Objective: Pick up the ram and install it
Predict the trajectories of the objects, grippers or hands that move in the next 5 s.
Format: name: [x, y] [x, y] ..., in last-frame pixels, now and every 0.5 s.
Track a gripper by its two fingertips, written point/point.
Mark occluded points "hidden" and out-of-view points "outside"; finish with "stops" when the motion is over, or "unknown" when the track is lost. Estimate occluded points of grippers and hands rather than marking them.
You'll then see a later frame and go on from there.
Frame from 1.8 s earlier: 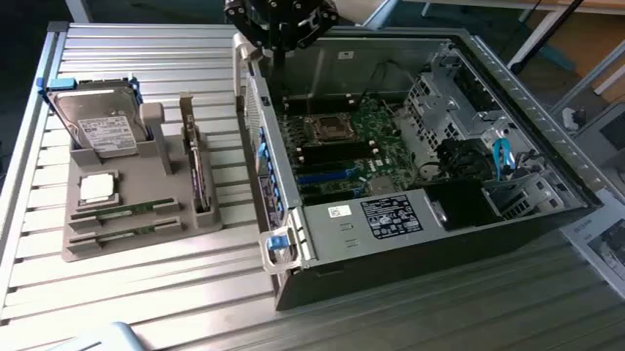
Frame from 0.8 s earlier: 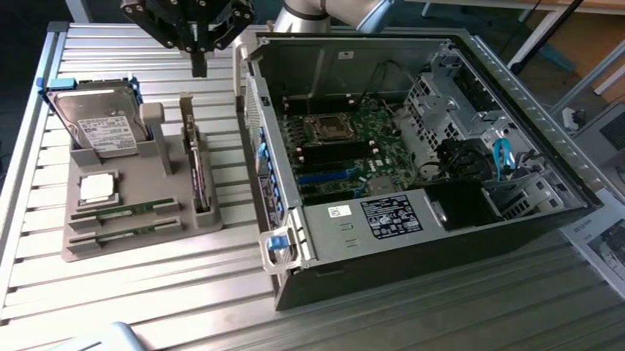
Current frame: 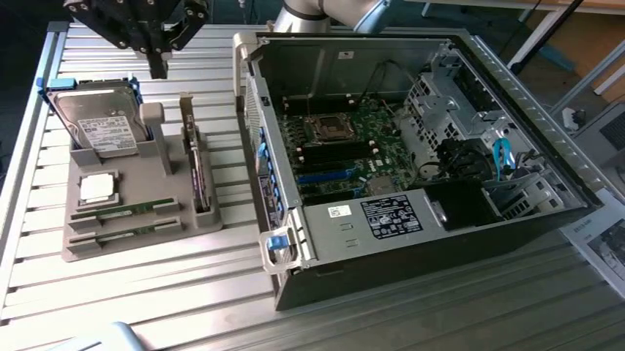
black robot gripper: [155, 79]/[163, 79] [130, 81]/[137, 80] [104, 83]/[112, 82] [96, 96]/[105, 95] [94, 112]/[103, 111] [93, 128]/[102, 127] [90, 150]/[99, 149] [88, 163]/[98, 162] stops

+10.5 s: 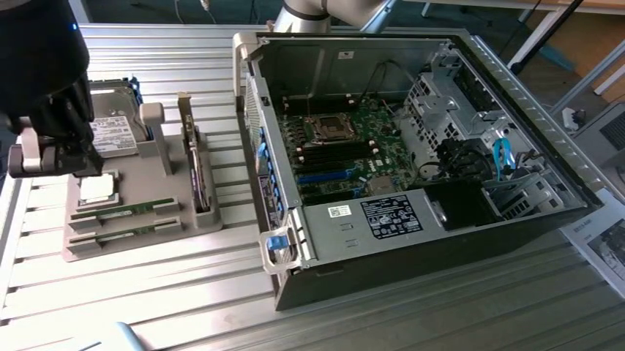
black robot gripper: [89, 176]/[92, 171] [89, 179]/[92, 169] [89, 182]/[92, 168] [89, 185]/[92, 166] [89, 187]/[92, 165] [93, 191]/[95, 170] [96, 195]/[99, 175] [100, 199]/[102, 179] [104, 203]/[106, 184] [108, 208]/[109, 189] [111, 213]/[112, 195]

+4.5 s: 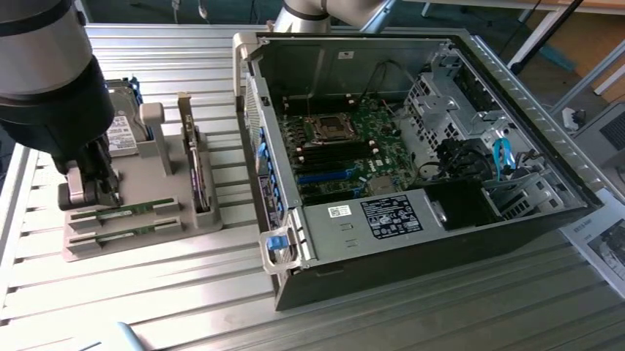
black robot gripper: [108, 208]/[109, 189] [111, 213]/[112, 195] [115, 219]/[115, 202] [117, 224]/[117, 207] [120, 228]/[120, 212] [123, 232]/[122, 216] [124, 235]/[123, 220] [126, 238]/[125, 223] [128, 241]/[126, 226] [129, 244]/[127, 229] [130, 242]/[128, 231]

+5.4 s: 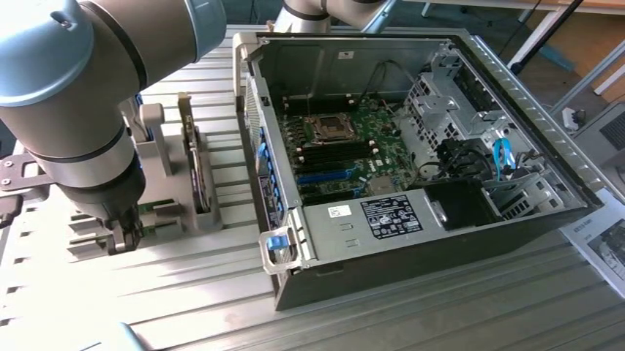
green RAM stick: [125, 235] [125, 236] [125, 236] [125, 235] [122, 233] [120, 228] [116, 223] [112, 218] [108, 213] [104, 208] [94, 197]
black robot gripper: [129, 238]/[128, 234] [129, 238]/[128, 234] [129, 238]/[128, 234] [129, 237]/[128, 233] [127, 234]/[126, 230] [125, 229]/[124, 225] [122, 224]/[121, 220] [119, 219]/[118, 215] [116, 214]/[115, 210] [113, 209]/[112, 205] [106, 198]/[105, 194]

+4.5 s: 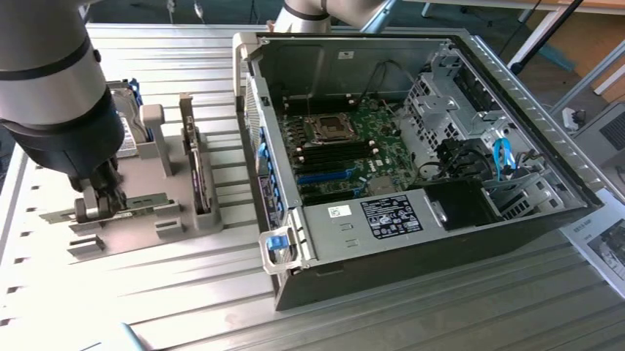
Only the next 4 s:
green RAM stick: [104, 208] [94, 197] [85, 184] [74, 172] [65, 159] [55, 147] [52, 137] [73, 136] [86, 136]
black robot gripper: [113, 209]/[112, 205] [106, 198]/[105, 194] [99, 186]/[98, 182] [91, 174]/[91, 170] [84, 162]/[84, 157] [77, 150]/[77, 145] [75, 140]/[75, 135] [93, 138]/[93, 134] [104, 137]/[104, 133]

